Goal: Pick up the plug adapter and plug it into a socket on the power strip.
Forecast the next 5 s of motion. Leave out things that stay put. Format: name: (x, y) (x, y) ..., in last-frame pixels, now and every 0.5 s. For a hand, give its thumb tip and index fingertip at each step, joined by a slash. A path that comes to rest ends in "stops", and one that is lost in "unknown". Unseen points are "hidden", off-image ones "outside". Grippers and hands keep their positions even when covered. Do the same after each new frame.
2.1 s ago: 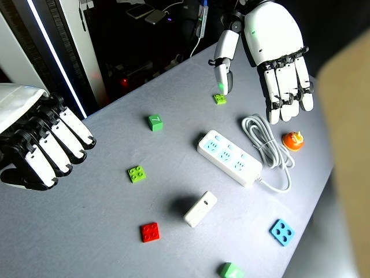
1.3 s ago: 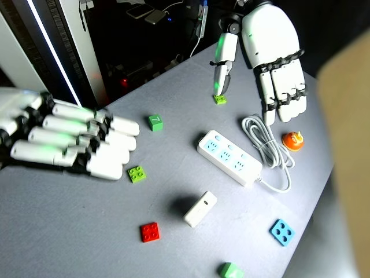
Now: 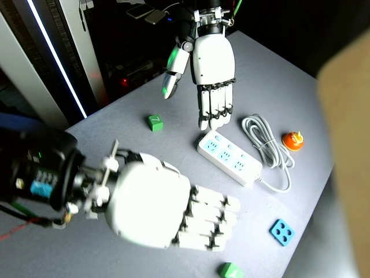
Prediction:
left robot hand: (182, 181)/(240, 204) (186, 188)/(238, 215) (194, 193)/(245, 217) (197, 192)/(246, 216) (195, 193)/(243, 216) (195, 193)/(242, 214) (192, 196)/(231, 212) (189, 200)/(213, 210) (197, 191)/(218, 198) (219, 167)/(244, 170) (230, 155)/(255, 157)
right robot hand: (165, 98)/(203, 129) (158, 107)/(193, 137) (158, 112)/(192, 141) (163, 119)/(198, 144) (164, 120)/(198, 144) (165, 122)/(198, 146) stops

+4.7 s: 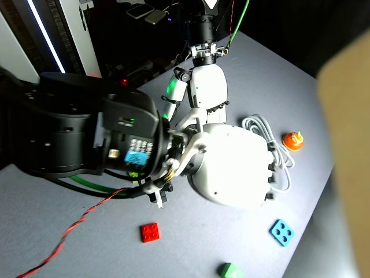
white plug adapter: hidden hidden (239, 162) (232, 170) (234, 173) (244, 169) (243, 167) (240, 162) stops
left robot hand: (228, 158)/(254, 159) (232, 153)/(256, 155) (233, 153)/(255, 157) (227, 161)/(246, 169) (230, 163)/(249, 172) (239, 160)/(258, 168) (238, 159)/(256, 166) (235, 155)/(253, 161) stops

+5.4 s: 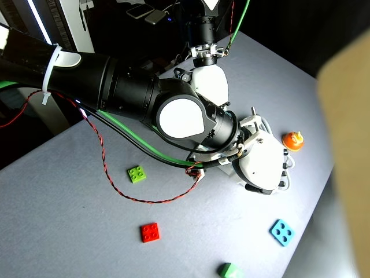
left robot hand: (236, 156)/(254, 163) (236, 156)/(254, 162) (237, 155)/(254, 162) (237, 156)/(254, 162) (236, 156)/(253, 162) (236, 156)/(253, 163) (236, 157)/(253, 164) (235, 158)/(254, 165) (235, 158)/(254, 165) (229, 157)/(259, 165) (223, 155)/(262, 164)

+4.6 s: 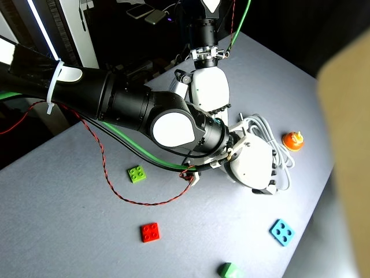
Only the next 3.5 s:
left robot hand: (227, 156)/(260, 165) (223, 155)/(263, 164) (218, 152)/(261, 158) (213, 149)/(260, 152) (207, 145)/(252, 146) (195, 140)/(235, 141) (183, 137)/(219, 138) (176, 134)/(209, 135)
right robot hand: (168, 125)/(202, 148) (171, 126)/(205, 149) (184, 125)/(221, 148) (198, 123)/(238, 147) (210, 122)/(250, 146) (220, 121)/(260, 145) (231, 119)/(268, 139) (239, 117)/(269, 126)

